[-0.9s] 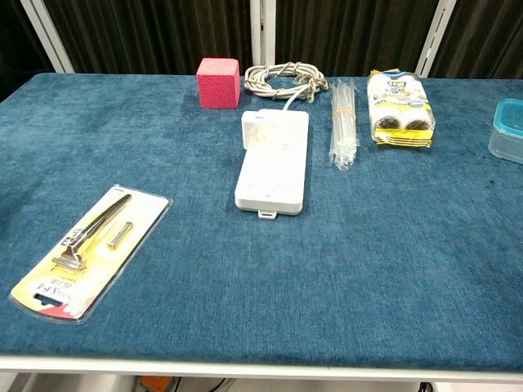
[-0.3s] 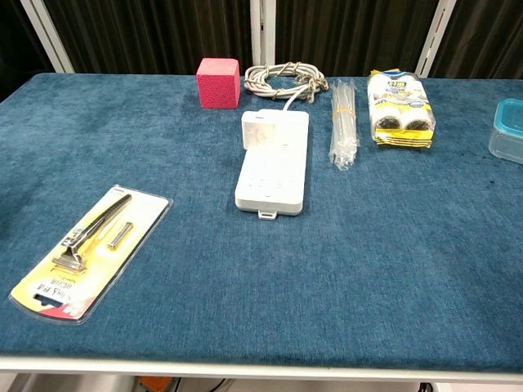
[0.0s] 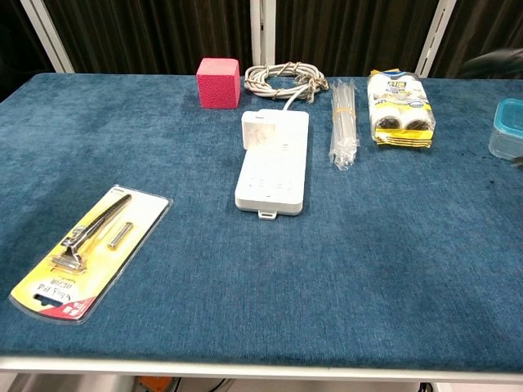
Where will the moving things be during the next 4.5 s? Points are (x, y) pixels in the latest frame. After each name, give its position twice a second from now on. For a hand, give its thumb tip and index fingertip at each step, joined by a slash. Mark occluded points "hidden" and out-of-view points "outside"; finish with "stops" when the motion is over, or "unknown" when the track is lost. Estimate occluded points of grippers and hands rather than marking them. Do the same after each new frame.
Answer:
white charger plug: (259, 131) (259, 131) (259, 131) (258, 131) (255, 130) (253, 129) (249, 127) (244, 118) (223, 100) (184, 140)
left robot hand: outside (213, 144)/(254, 100) (260, 149)/(293, 117) (261, 150)/(280, 135) (266, 144)/(275, 137) (265, 139)/(271, 133) (260, 129)/(267, 123) (253, 118)/(260, 111) (231, 101)/(239, 93) (186, 128)/(225, 78)
right robot hand: (512, 163)/(461, 70) (371, 211)/(317, 141) (309, 238)/(255, 179) (305, 238)/(253, 178) (301, 237)/(251, 179) (298, 238)/(249, 180) (298, 240)/(249, 181) (298, 241)/(250, 181) (297, 240)/(249, 180) (307, 207)/(256, 136)

